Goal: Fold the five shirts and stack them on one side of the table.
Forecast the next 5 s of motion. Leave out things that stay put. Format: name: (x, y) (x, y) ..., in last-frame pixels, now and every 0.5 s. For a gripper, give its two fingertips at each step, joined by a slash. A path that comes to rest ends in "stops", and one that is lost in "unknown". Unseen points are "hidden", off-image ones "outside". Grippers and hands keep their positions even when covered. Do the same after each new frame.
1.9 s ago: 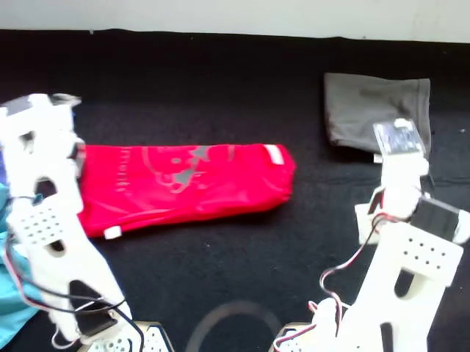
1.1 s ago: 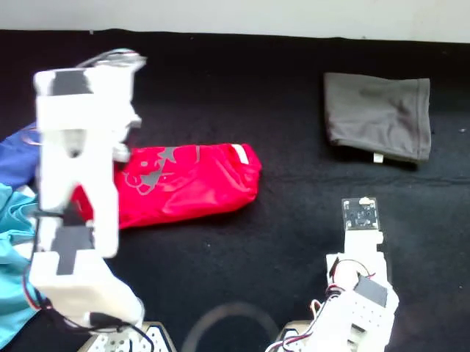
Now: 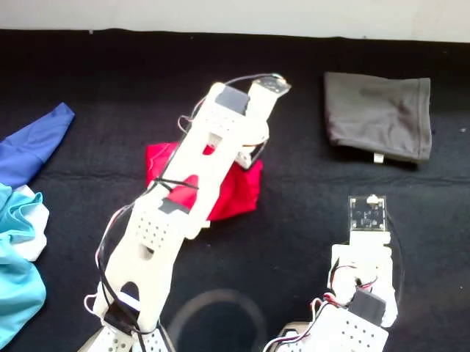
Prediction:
left gripper: (245, 168)/(239, 166) (225, 158)/(209, 153) (232, 166)/(218, 160) (193, 158)/(179, 155) (209, 168)/(195, 163) (245, 188)/(232, 180) (215, 155)/(201, 150) (166, 159)/(152, 157) (146, 185)/(134, 184) (126, 211)/(115, 211) (111, 232)/(101, 234)

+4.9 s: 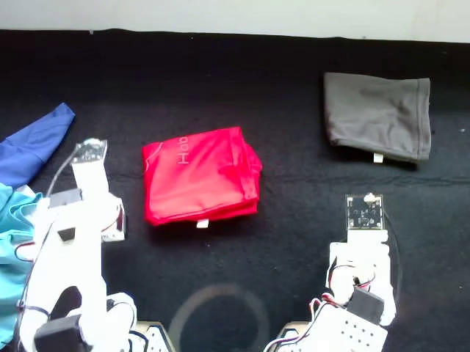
red shirt: (201, 177) (201, 177) (201, 177) (201, 177) (201, 177) (201, 176) (202, 175) (222, 165) (317, 117) (376, 96) (380, 107)
right gripper: (355, 262)/(365, 262) (355, 263)/(364, 263) (341, 252)/(351, 249) (304, 185)/(330, 180) (253, 175)/(272, 169) (234, 170)/(248, 165) (237, 169)/(247, 165) (258, 160)/(264, 158) (349, 123)/(355, 122) (406, 108)/(412, 108) (410, 120)/(417, 120)

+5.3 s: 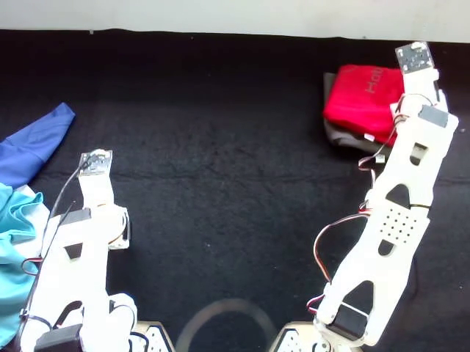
left gripper: (115, 236)/(105, 238) (115, 236)/(105, 238) (115, 236)/(105, 238) (115, 236)/(105, 238) (115, 236)/(105, 238) (115, 236)/(105, 238) (115, 236)/(105, 238) (115, 236)/(105, 238) (106, 235)/(95, 237) (85, 232)/(72, 235) (65, 230)/(48, 234)
right gripper: (409, 119)/(419, 119) (396, 102)/(413, 103) (371, 113)/(385, 112) (347, 125)/(358, 122) (397, 129)/(408, 128) (428, 122)/(440, 123) (414, 104)/(427, 106) (373, 119)/(388, 120) (340, 153)/(356, 153) (327, 200)/(342, 199) (314, 248)/(328, 245)

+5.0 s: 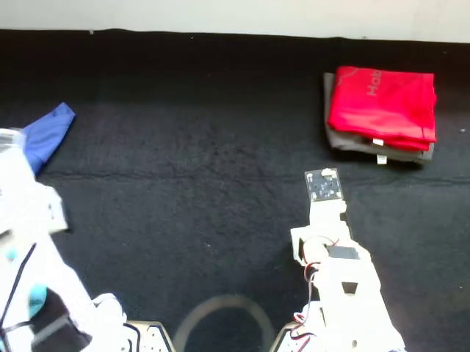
turquoise shirt: (11, 264) (15, 256) (21, 244) (42, 230) (123, 206) (203, 183) (208, 184) (210, 184) (210, 184) (208, 182) (203, 182)
left gripper: (65, 230)/(48, 234) (27, 204)/(10, 216) (21, 178)/(11, 185) (34, 158)/(29, 161) (120, 161)/(115, 161) (206, 164)/(201, 161) (159, 195)/(134, 187) (153, 214)/(134, 208) (157, 223)/(147, 220) (143, 205)/(137, 203) (129, 186)/(123, 184)
right gripper: (314, 248)/(328, 245) (314, 248)/(328, 245) (314, 248)/(328, 245) (314, 248)/(328, 245) (314, 248)/(328, 245) (314, 248)/(328, 245) (314, 248)/(328, 245) (312, 248)/(328, 245) (303, 247)/(318, 243) (263, 244)/(279, 234) (238, 240)/(253, 229)

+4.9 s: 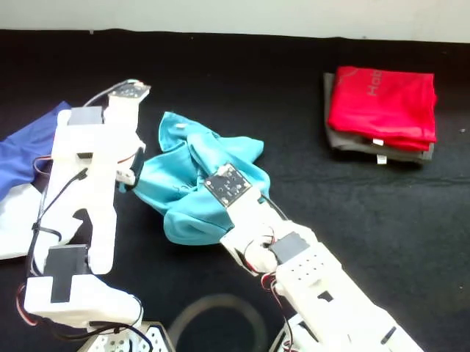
turquoise shirt: (205, 182) (195, 180) (200, 179) (206, 177) (211, 176) (212, 194) (214, 198) (217, 191) (221, 177) stops
left gripper: (130, 189)/(124, 188) (123, 173)/(117, 172) (120, 185)/(114, 184) (117, 197)/(111, 196) (114, 209)/(109, 208) (129, 215)/(114, 213) (140, 202)/(121, 199) (137, 182)/(130, 181) (120, 137)/(114, 137) (131, 167)/(119, 164) (154, 226)/(137, 219)
right gripper: (239, 241)/(256, 230) (231, 236)/(242, 228) (264, 216)/(273, 210) (297, 196)/(305, 191) (330, 175)/(336, 173) (321, 208)/(333, 203) (297, 207)/(315, 200) (277, 189)/(289, 184) (286, 145)/(293, 142) (295, 147)/(301, 144) (301, 162)/(309, 158)

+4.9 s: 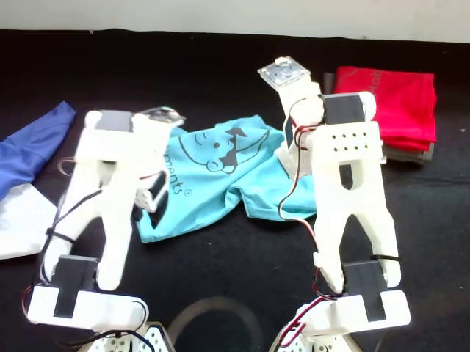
turquoise shirt: (222, 174) (222, 174) (222, 171) (222, 171) (222, 171) (222, 171) (220, 169) (219, 168) (213, 157) stops
left gripper: (154, 227)/(135, 219) (153, 219)/(145, 216) (130, 194)/(123, 191) (122, 196)/(107, 192) (136, 224)/(112, 219) (140, 224)/(123, 217) (118, 199)/(108, 195) (105, 184)/(99, 182) (97, 182)/(91, 180) stops
right gripper: (299, 157)/(305, 154) (309, 182)/(325, 175) (313, 259)/(333, 248) (312, 260)/(333, 249) (312, 260)/(333, 249) (311, 258)/(331, 247) (297, 233)/(316, 224) (281, 194)/(299, 187) (293, 144)/(300, 141) (294, 133)/(302, 130) (255, 186)/(268, 180)

